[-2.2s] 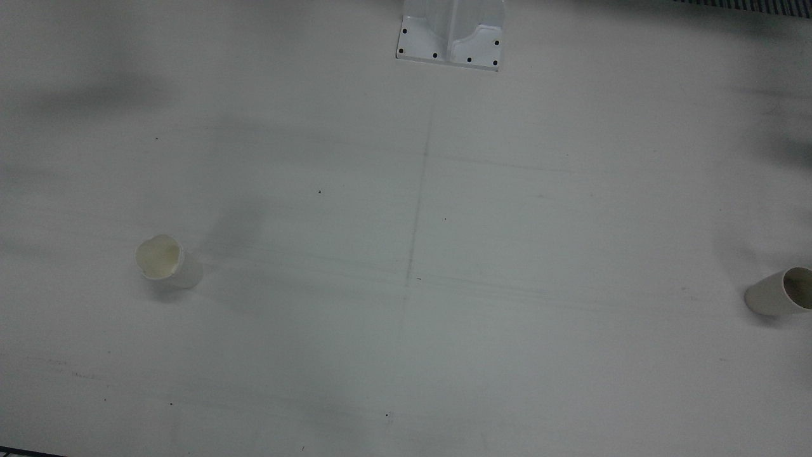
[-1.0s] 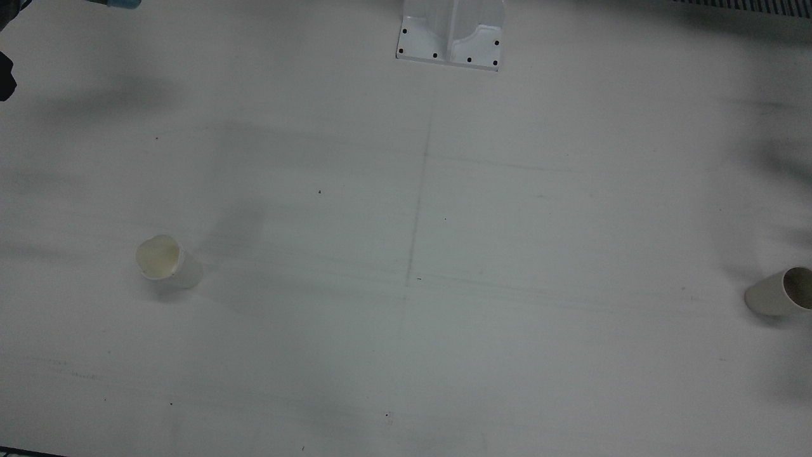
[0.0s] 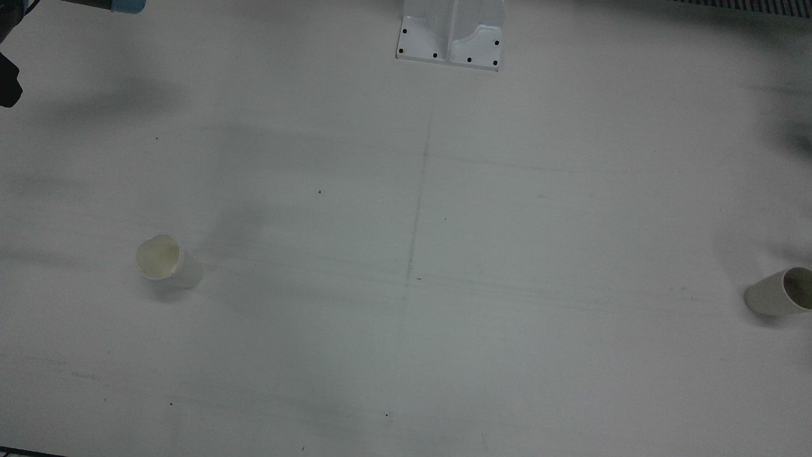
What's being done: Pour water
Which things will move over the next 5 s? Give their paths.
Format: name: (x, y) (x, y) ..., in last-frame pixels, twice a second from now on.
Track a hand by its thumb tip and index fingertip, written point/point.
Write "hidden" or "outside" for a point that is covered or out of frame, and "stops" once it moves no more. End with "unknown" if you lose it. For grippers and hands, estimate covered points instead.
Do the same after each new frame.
beige cup: (782, 292) (782, 292) (782, 292) (782, 292) (782, 292) (782, 292) (783, 290) (785, 287) (787, 284) (797, 281) (806, 285)
right robot hand: outside outside outside (797, 231)/(811, 343) (785, 237)/(811, 348) (774, 243)/(810, 353) (768, 250)/(804, 347) (768, 257)/(791, 329) (768, 265)/(779, 311) (770, 269)/(780, 304) (786, 272)/(795, 304)

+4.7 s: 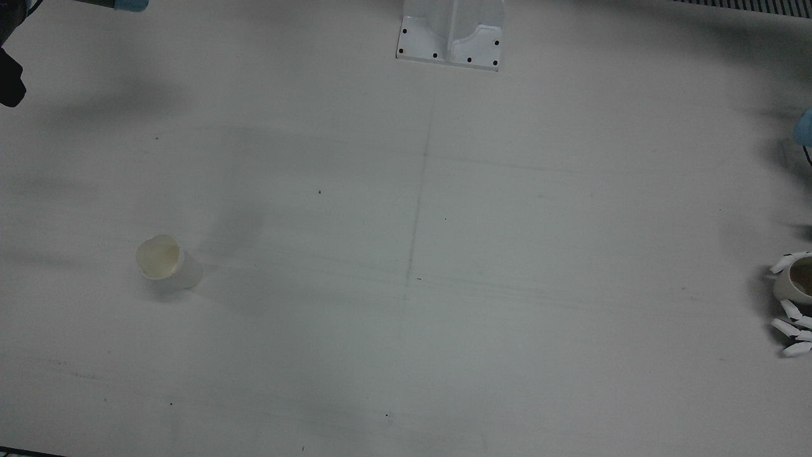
left robot hand: outside outside outside outside (147, 213)/(28, 303) (154, 215)/(39, 304) (165, 217)/(57, 304) (176, 221)/(73, 306) (182, 230)/(83, 315) (188, 235)/(92, 321) (193, 234)/(100, 323)
right robot hand: (771, 270)/(783, 302) (796, 273)/(804, 306) outside outside outside outside outside outside outside outside outside

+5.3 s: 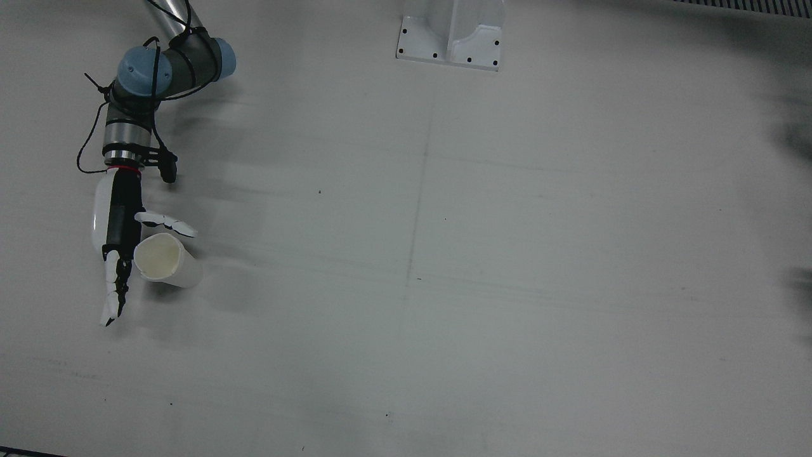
white paper cup: (167, 260) (168, 260) (169, 259) (169, 253) (169, 246) (162, 243) (169, 228) (177, 212) (218, 184) (309, 138) (366, 114)
beige cup: hidden hidden hidden hidden hidden hidden hidden hidden (578, 231) (499, 195) (461, 176)
left robot hand: (195, 234)/(105, 324) (202, 238)/(133, 318) (207, 242)/(158, 310) (208, 236)/(171, 285) (209, 231)/(185, 261) (202, 225)/(179, 255) (215, 207)/(188, 242) (229, 189)/(197, 228) (272, 166)/(240, 204) (357, 138)/(330, 167) (407, 118)/(396, 145)
right robot hand: outside outside outside outside outside outside outside outside (552, 212)/(546, 243) (486, 177)/(471, 205) (454, 160)/(434, 187)

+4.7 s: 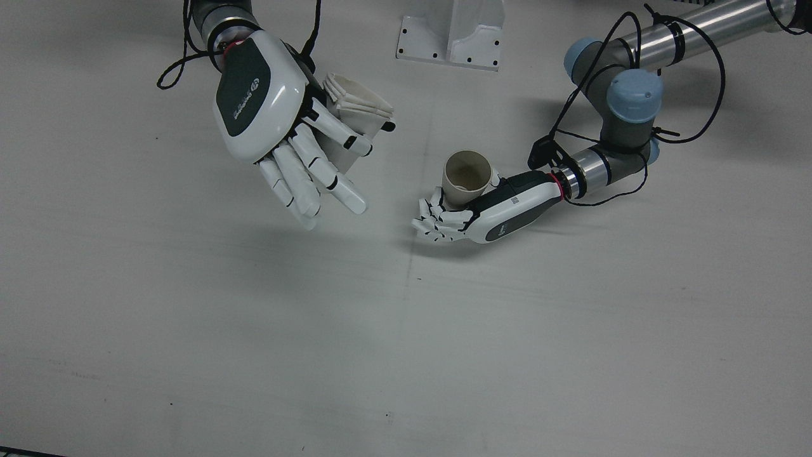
white paper cup: (348, 118) (380, 111) (401, 107) (384, 116) (294, 141) (189, 152) (86, 163) (84, 168) (82, 173) stops
beige cup: (466, 179) (458, 174) (452, 171) (468, 185) (542, 237) hidden hidden hidden hidden hidden hidden
left robot hand: (393, 126)/(369, 151) (417, 112)/(416, 140) (433, 105)/(445, 134) (418, 116)/(421, 144) (340, 154)/(309, 175) (245, 161)/(210, 182) (151, 168)/(112, 189) (148, 172)/(110, 194) (144, 175)/(108, 199) stops
right robot hand: (457, 163)/(439, 189) (451, 158)/(431, 186) (447, 155)/(425, 184) (459, 168)/(441, 198) (518, 220)/(513, 250) outside outside outside outside outside outside

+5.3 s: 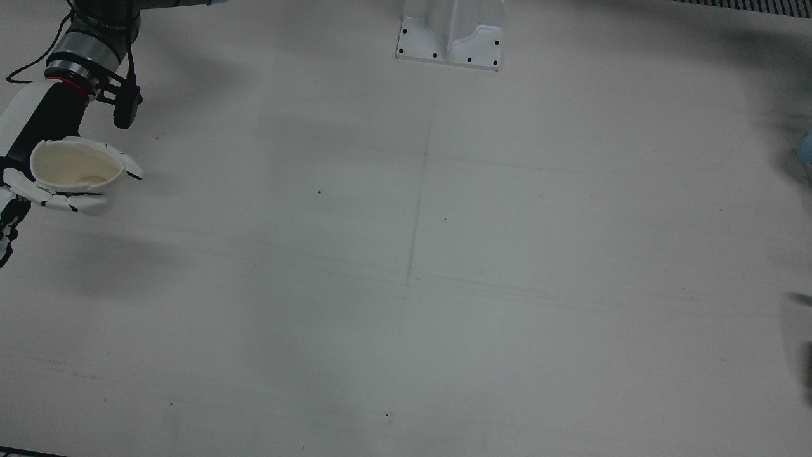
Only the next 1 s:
white paper cup: (80, 173) (88, 185) (95, 198)
left robot hand: (142, 175)/(107, 199) (146, 184)/(114, 211) (150, 193)/(121, 224)

